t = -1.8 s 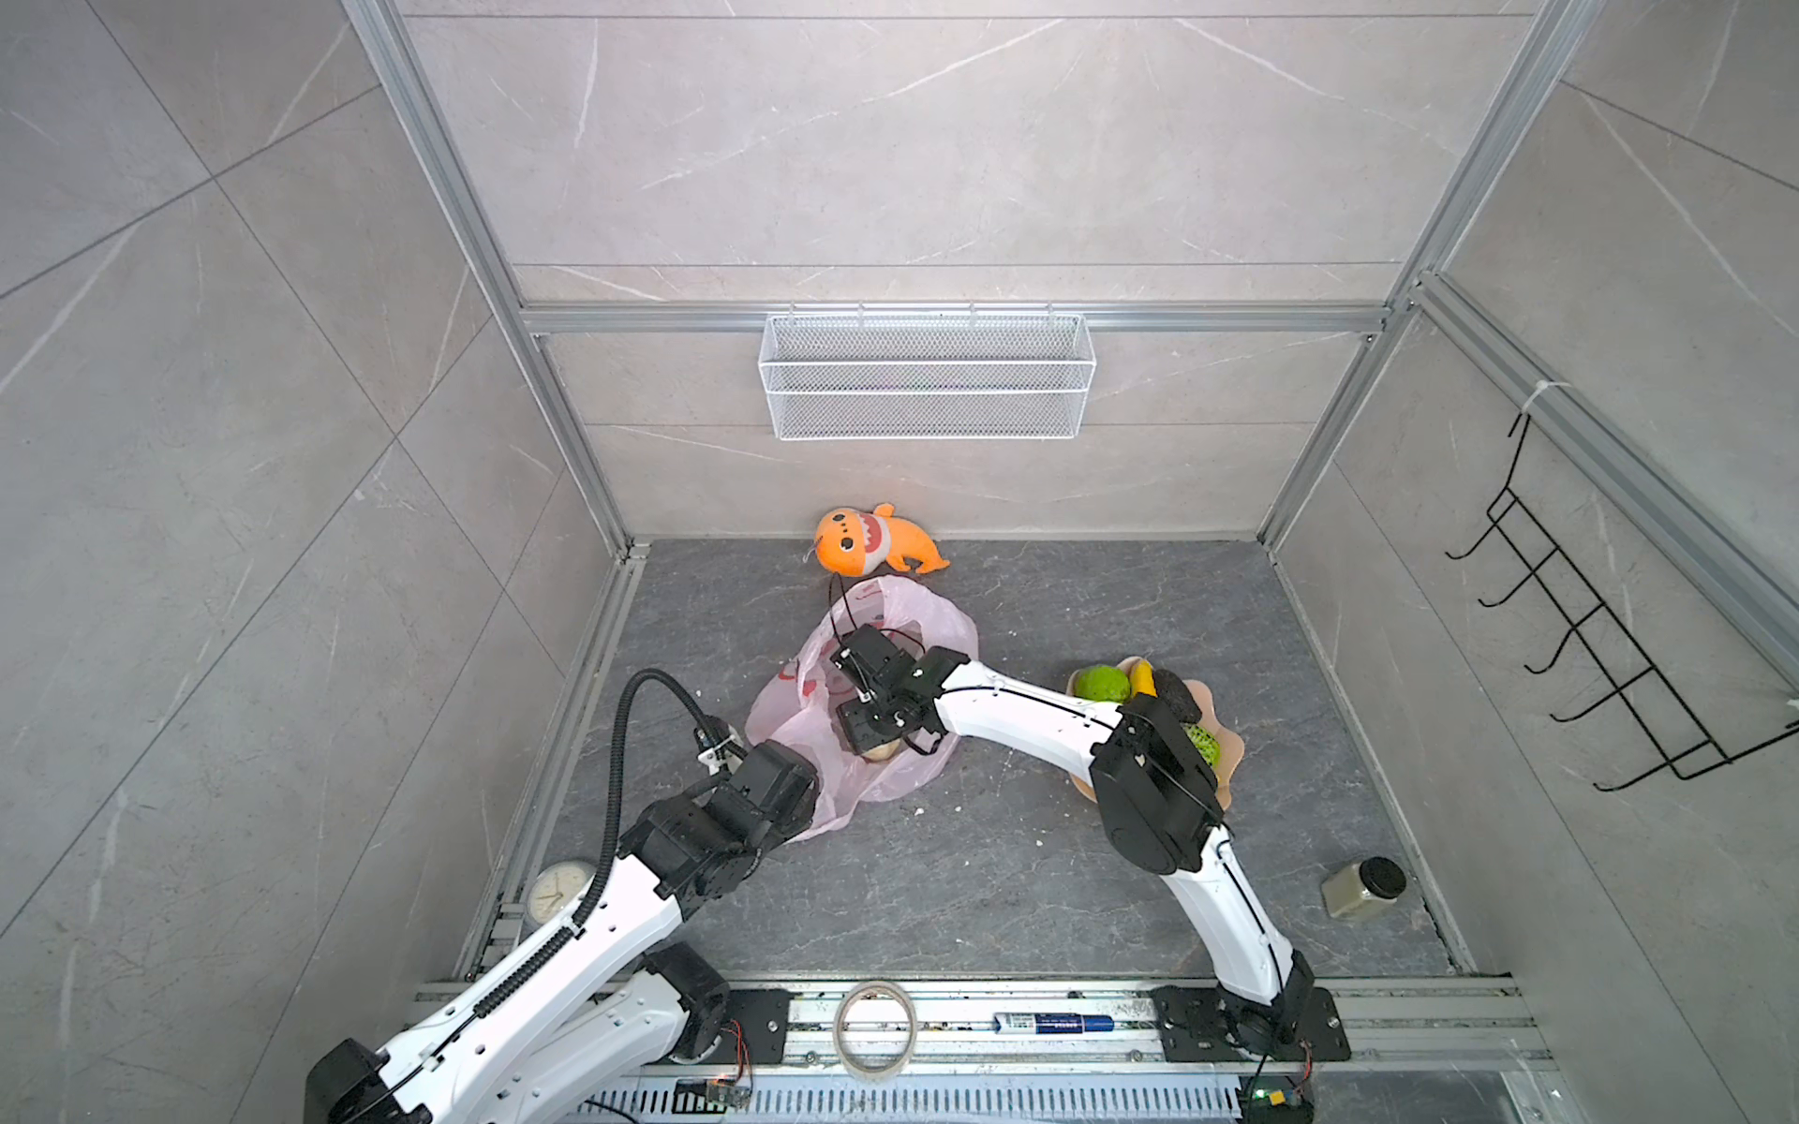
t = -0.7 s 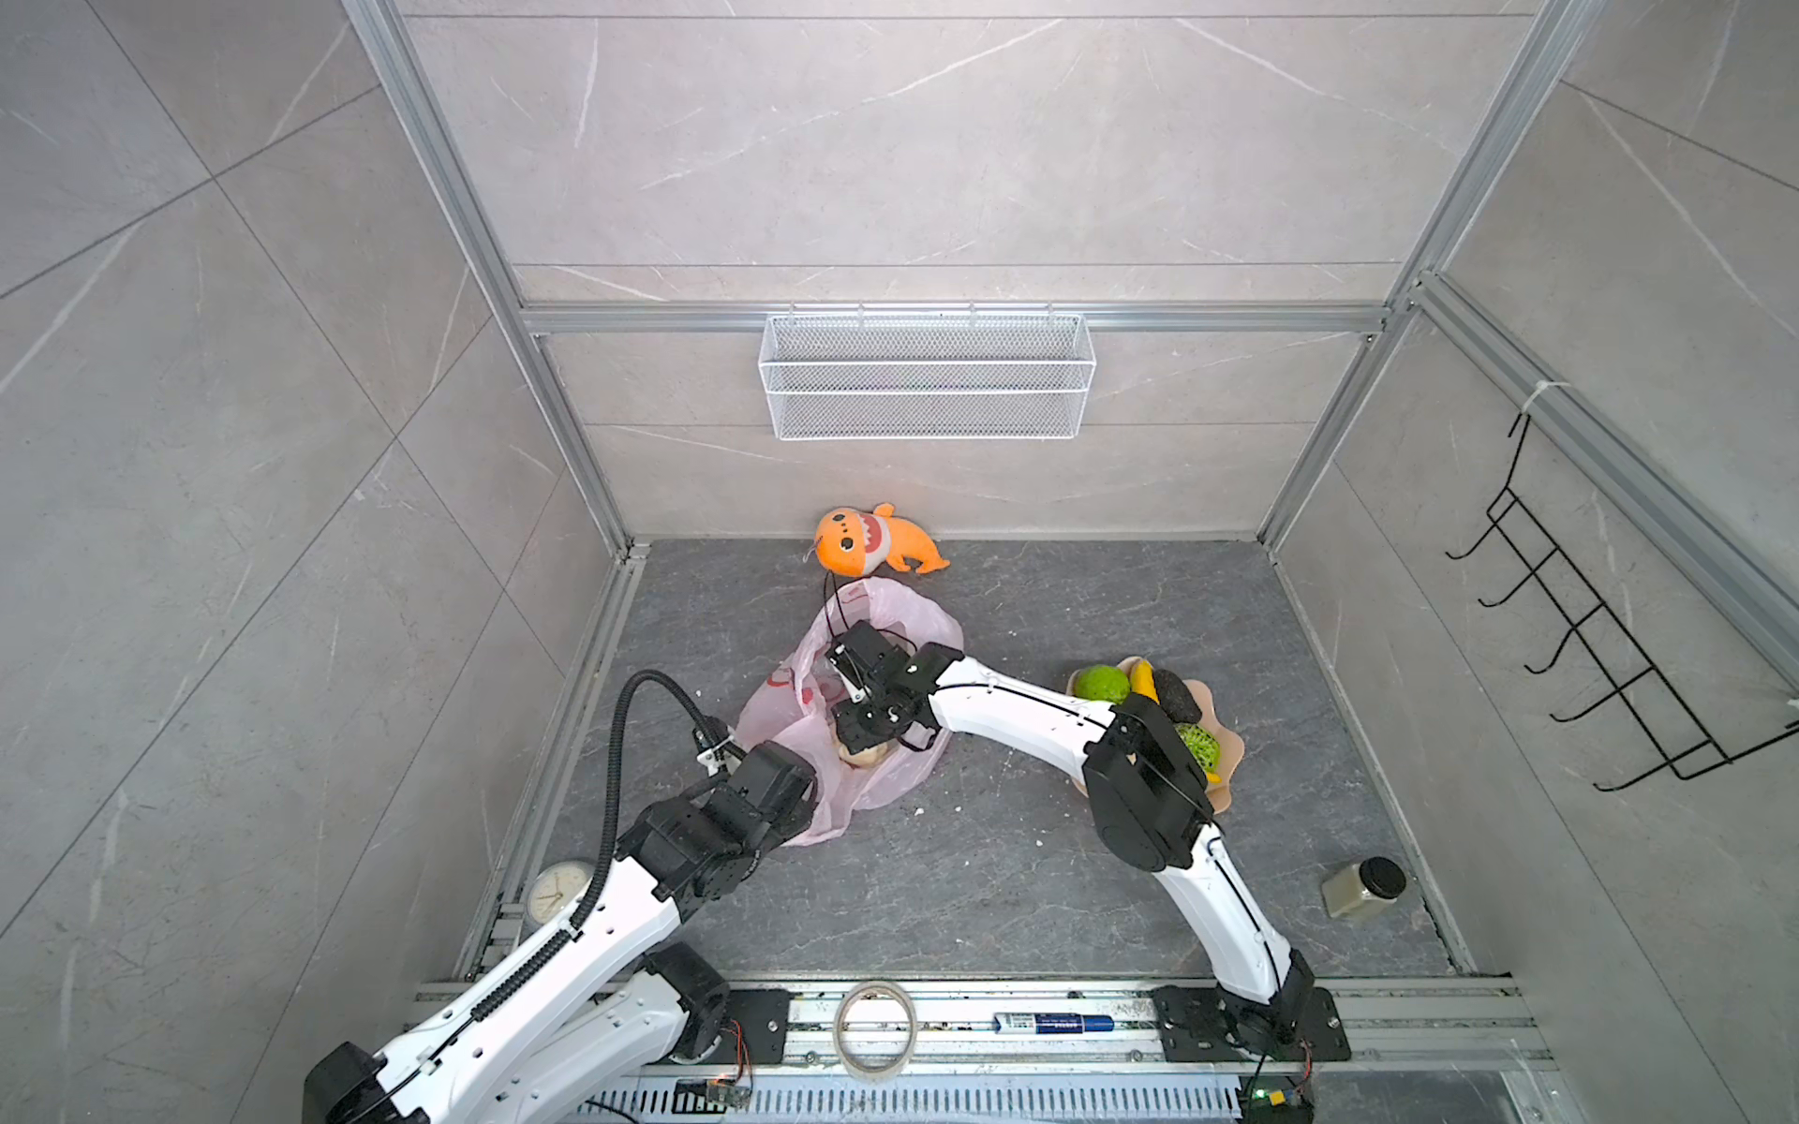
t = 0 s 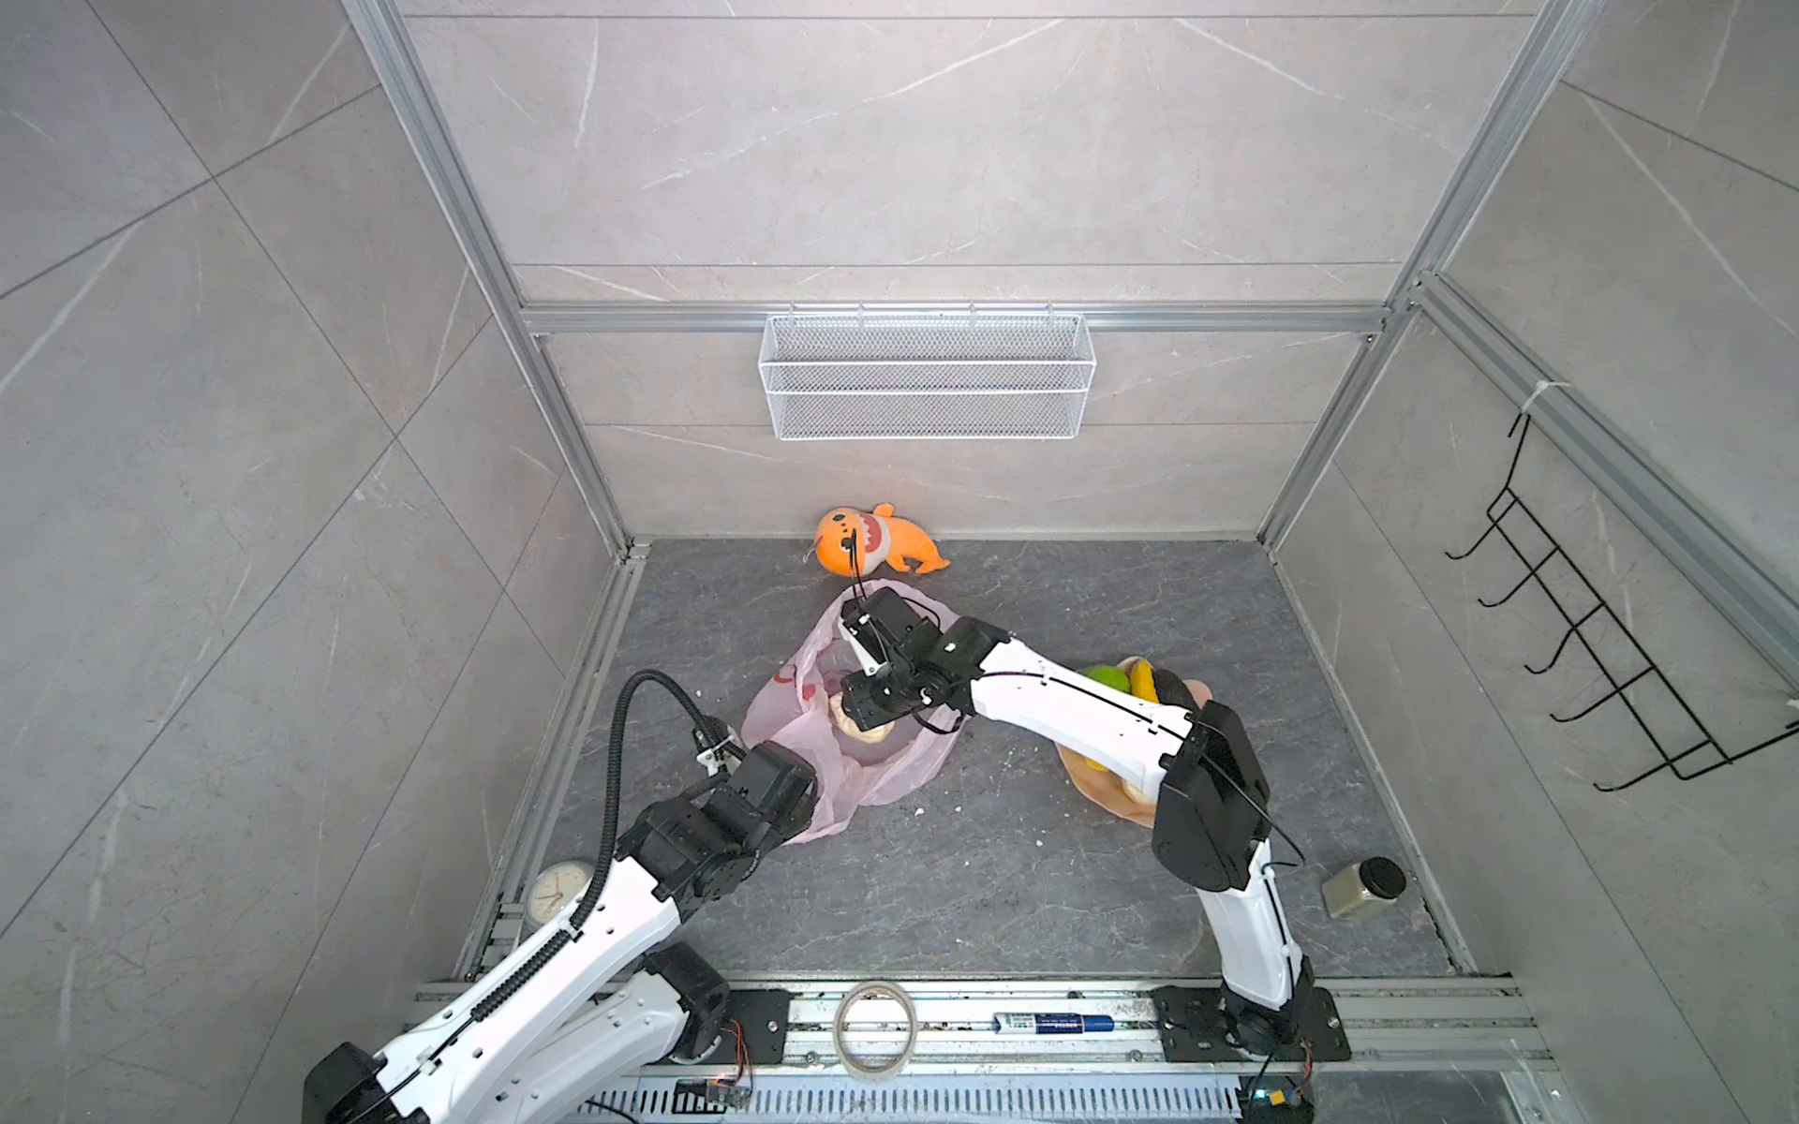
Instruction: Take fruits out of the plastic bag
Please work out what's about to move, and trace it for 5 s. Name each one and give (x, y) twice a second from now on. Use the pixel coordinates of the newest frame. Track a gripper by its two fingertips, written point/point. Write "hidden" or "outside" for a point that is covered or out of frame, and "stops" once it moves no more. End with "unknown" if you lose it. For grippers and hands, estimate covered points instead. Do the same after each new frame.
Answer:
beige pear-shaped fruit: (860, 719) (863, 705) (871, 688) (945, 653) (1045, 668) (1094, 721) (1116, 755) (1116, 771) stops
robot's right gripper: (848, 708)/(877, 696) (853, 694)/(882, 682) (867, 681)/(896, 668) (942, 640)/(973, 632) (1041, 660)/(1074, 654) (1079, 709)/(1112, 705) (1107, 739)/(1141, 736) (1097, 748)/(1130, 743) (1099, 766)/(1131, 759) stops

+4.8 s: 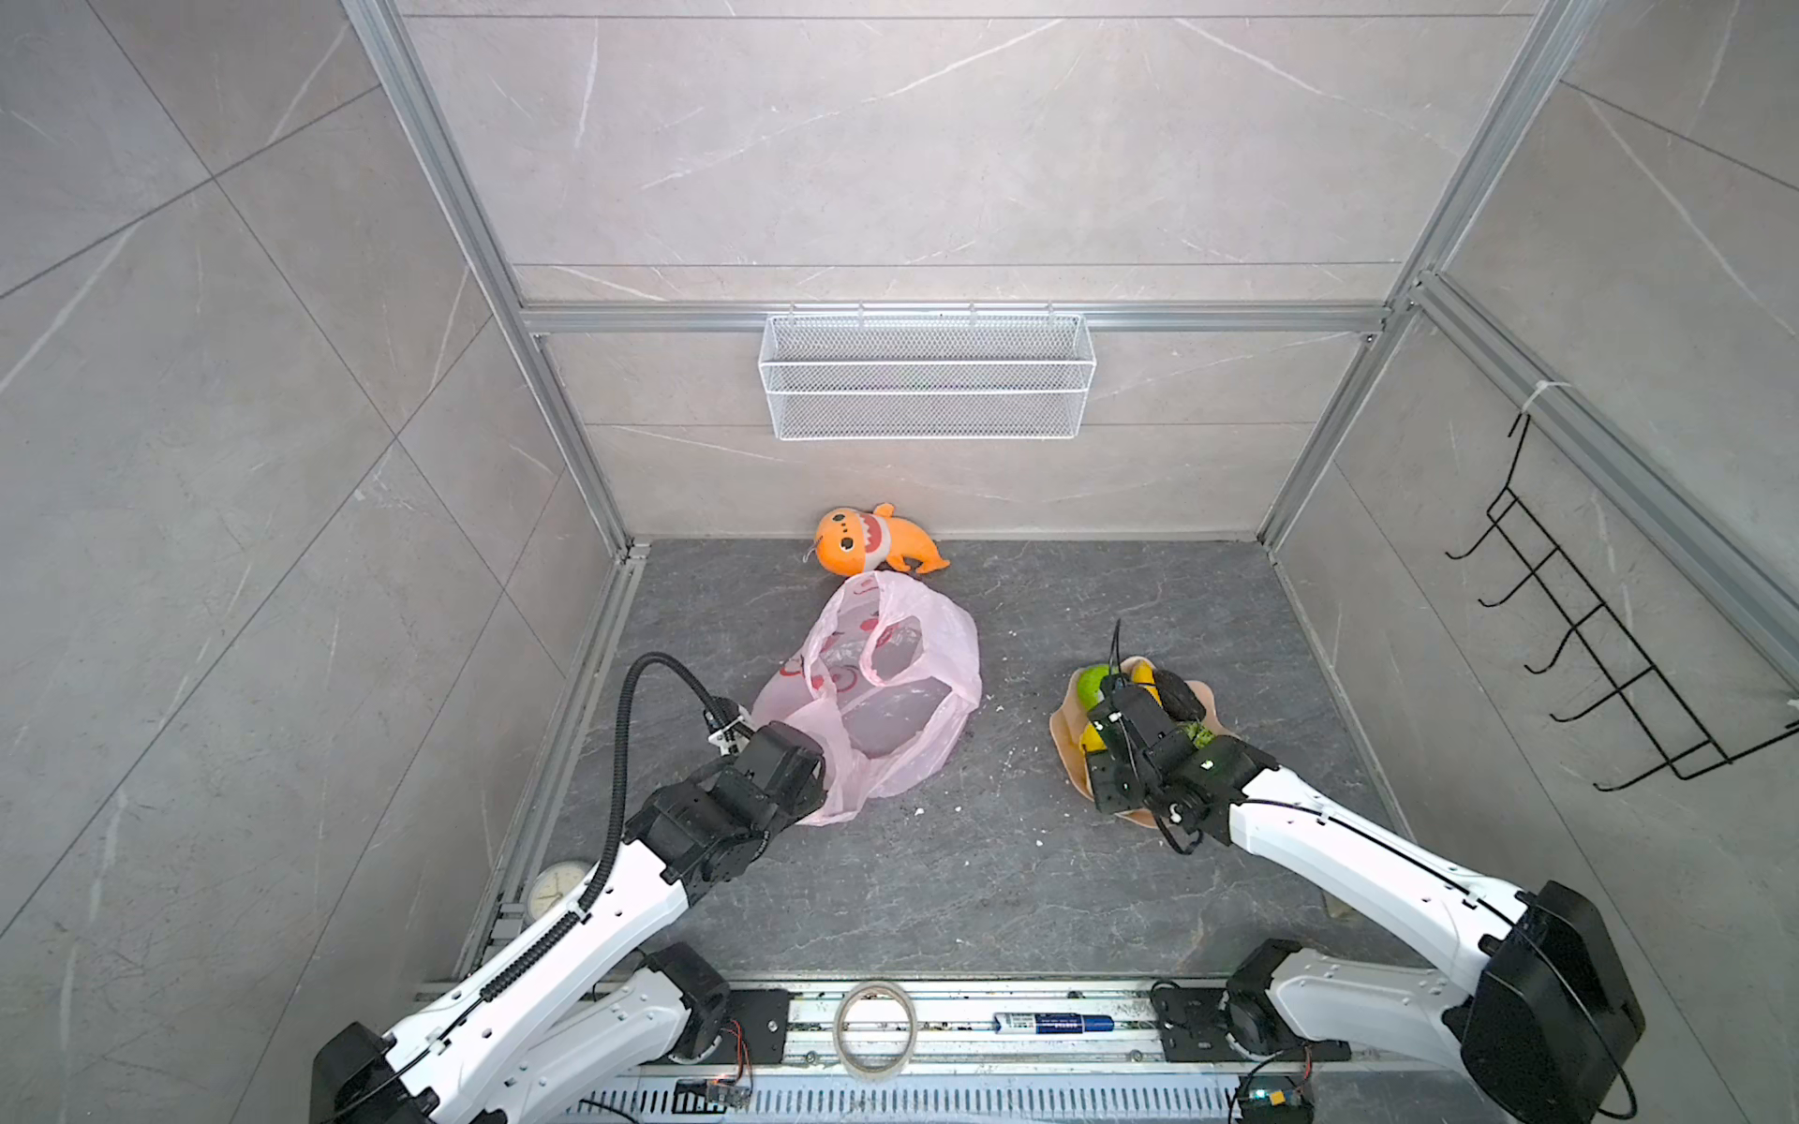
robot's left gripper: (788, 783)/(789, 783) (788, 783)/(789, 782) (794, 769)/(796, 768) (787, 731)/(826, 714) (746, 706)/(824, 677) (641, 699)/(728, 661) (595, 738)/(674, 694) (613, 736)/(691, 694) stops
robot's right gripper: (1095, 773)/(1134, 765) (1091, 773)/(1141, 763) (1076, 739)/(1131, 730) (1070, 712)/(1127, 703) (1074, 703)/(1136, 695) (1110, 704)/(1189, 700) (1202, 734)/(1291, 753) (1249, 698)/(1323, 724) (1252, 706)/(1292, 721) (1252, 731)/(1275, 744) (1234, 733)/(1262, 749)

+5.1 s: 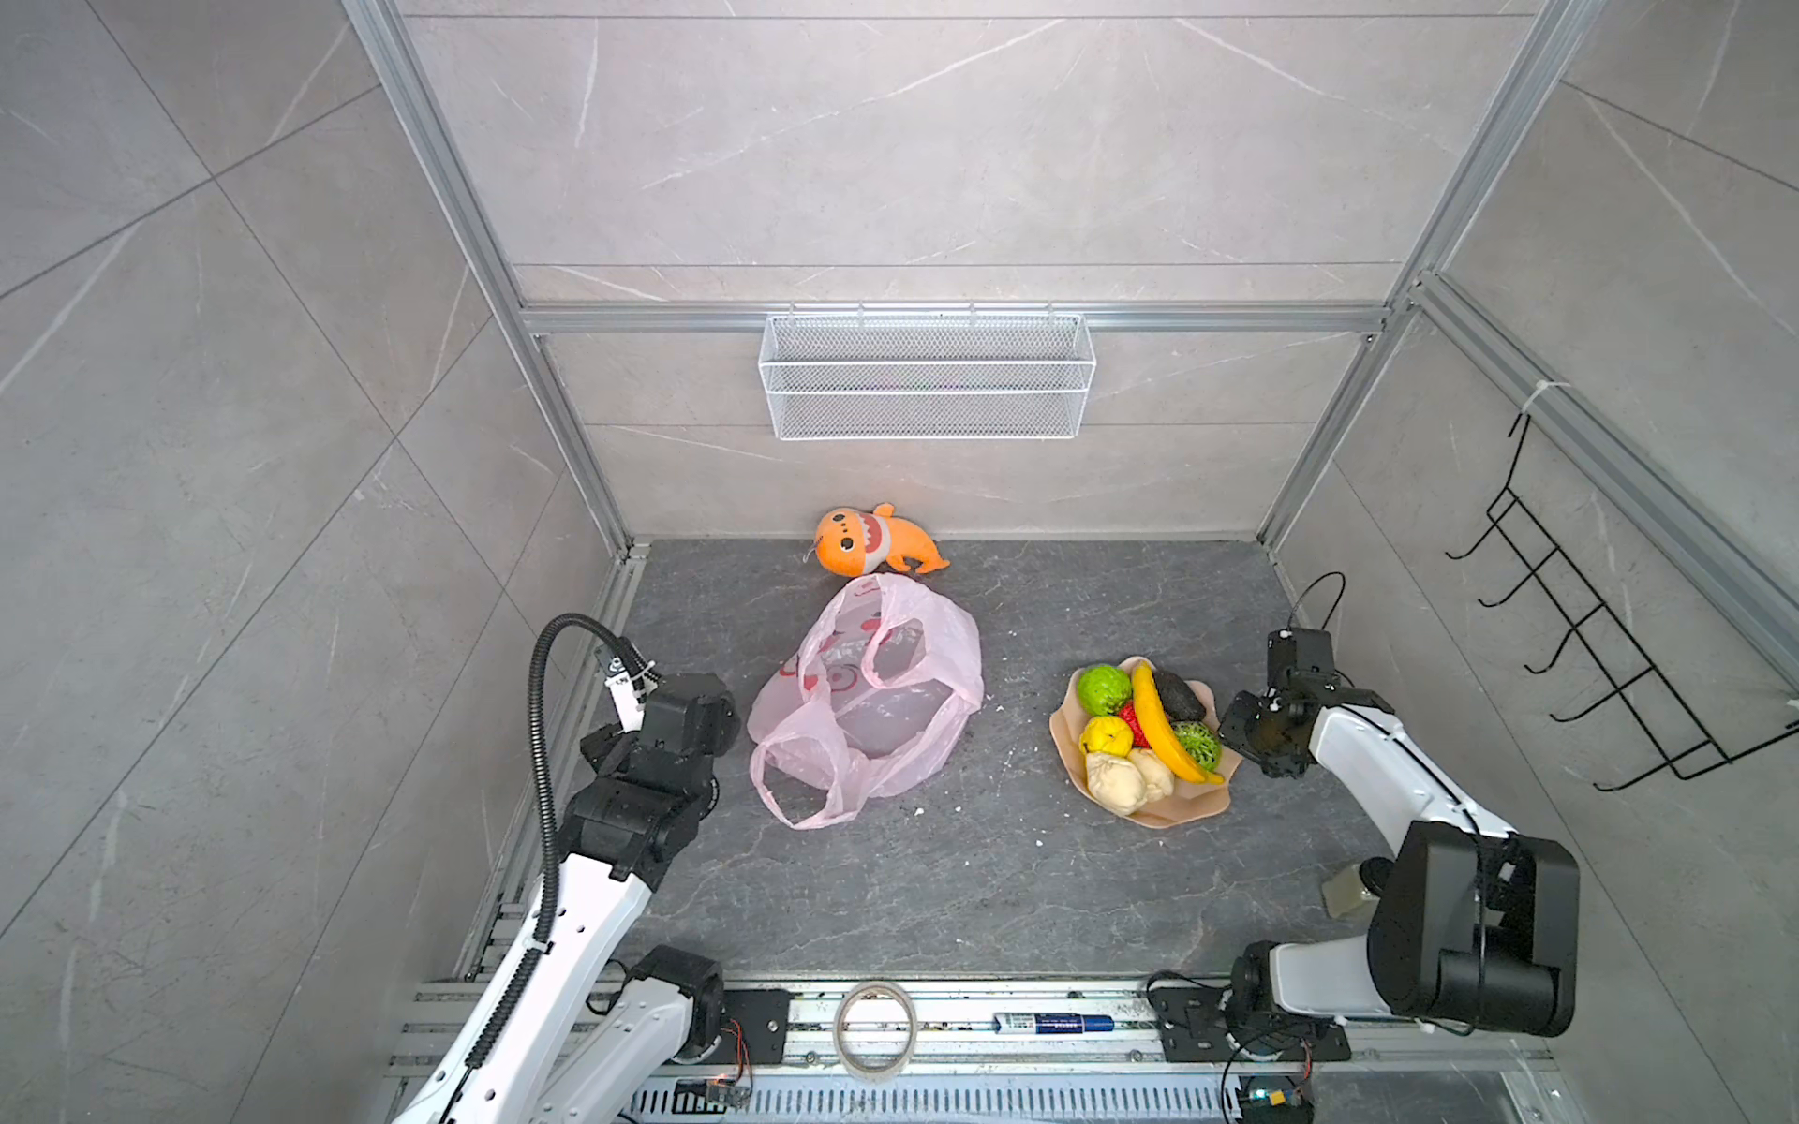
beige pear-shaped fruit: (1116, 784) (1116, 784) (1103, 781) (1071, 772) (1052, 767) stops
tan scalloped bowl: (1147, 745) (1145, 745) (1132, 741) (1100, 733) (1077, 728) stops
round green fruit: (1102, 688) (1102, 688) (1090, 686) (1056, 681) (1033, 677) stops
yellow banana: (1161, 728) (1161, 728) (1148, 725) (1113, 714) (1089, 705) stops
round yellow fruit: (1107, 739) (1107, 739) (1096, 736) (1063, 727) (1041, 722) stops
small red fruit: (1133, 722) (1133, 722) (1121, 720) (1088, 712) (1066, 705) stops
dark avocado: (1175, 694) (1175, 694) (1163, 692) (1130, 683) (1105, 675) stops
bumpy green fruit: (1195, 747) (1195, 747) (1182, 743) (1147, 731) (1125, 722) stops
round beige fruit: (1150, 776) (1150, 776) (1137, 772) (1104, 763) (1083, 756) stops
robot's left gripper: (617, 728)/(696, 686) (613, 729)/(692, 686) (612, 731)/(692, 687) (609, 732)/(689, 688) (606, 737)/(687, 693) (608, 745)/(689, 702) (615, 750)/(687, 713) (634, 738)/(702, 711) (643, 720)/(712, 697) (649, 715)/(718, 694) (658, 703)/(727, 687)
robot's right gripper: (1231, 736)/(1258, 751) (1225, 735)/(1246, 748) (1211, 736)/(1230, 747) (1166, 724)/(1185, 733) (1156, 708)/(1177, 718) (1177, 679)/(1240, 709) (1199, 715)/(1265, 745) (1154, 689)/(1220, 700) stops

